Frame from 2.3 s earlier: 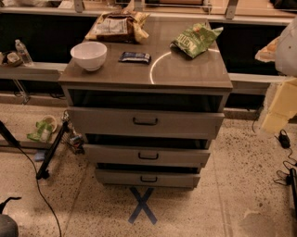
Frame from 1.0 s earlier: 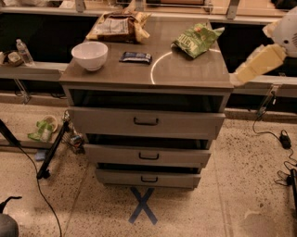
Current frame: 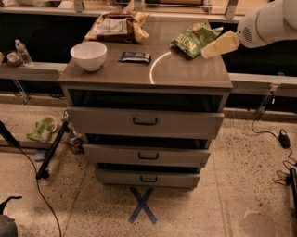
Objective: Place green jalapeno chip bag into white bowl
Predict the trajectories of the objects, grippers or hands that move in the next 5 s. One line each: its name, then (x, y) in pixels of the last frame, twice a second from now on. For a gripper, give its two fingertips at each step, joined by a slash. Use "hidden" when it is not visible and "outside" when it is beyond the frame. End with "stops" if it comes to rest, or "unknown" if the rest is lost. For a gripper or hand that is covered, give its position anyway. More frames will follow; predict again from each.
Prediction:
green jalapeno chip bag: (196, 40) (196, 40) (196, 40) (196, 40) (196, 40) (196, 40) (195, 40) (191, 38) (188, 37) (186, 36) (180, 32)
robot gripper: (203, 54)/(224, 37) (196, 53)/(216, 35) (189, 51)/(209, 33) (182, 50)/(202, 31) (177, 49)/(196, 31) (173, 50)/(192, 32) (170, 51)/(189, 33) (172, 50)/(187, 33) (173, 47)/(185, 34) (174, 44)/(182, 36) (170, 41)/(177, 33)

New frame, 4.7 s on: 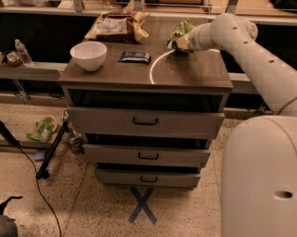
green jalapeno chip bag: (185, 36) (178, 31) (170, 26) (159, 23) (139, 24) (119, 25) (96, 29) (87, 27) (84, 31) (84, 36) (84, 38)
robot gripper: (174, 44)/(181, 36) (168, 39)/(175, 32) (162, 34)/(169, 27) (152, 32)/(159, 24) (133, 32)/(140, 24) (112, 33)/(119, 25) (89, 36)/(96, 28) (80, 34)/(87, 26) (75, 35)/(86, 23) (71, 38)/(89, 19) (71, 41)/(91, 21)

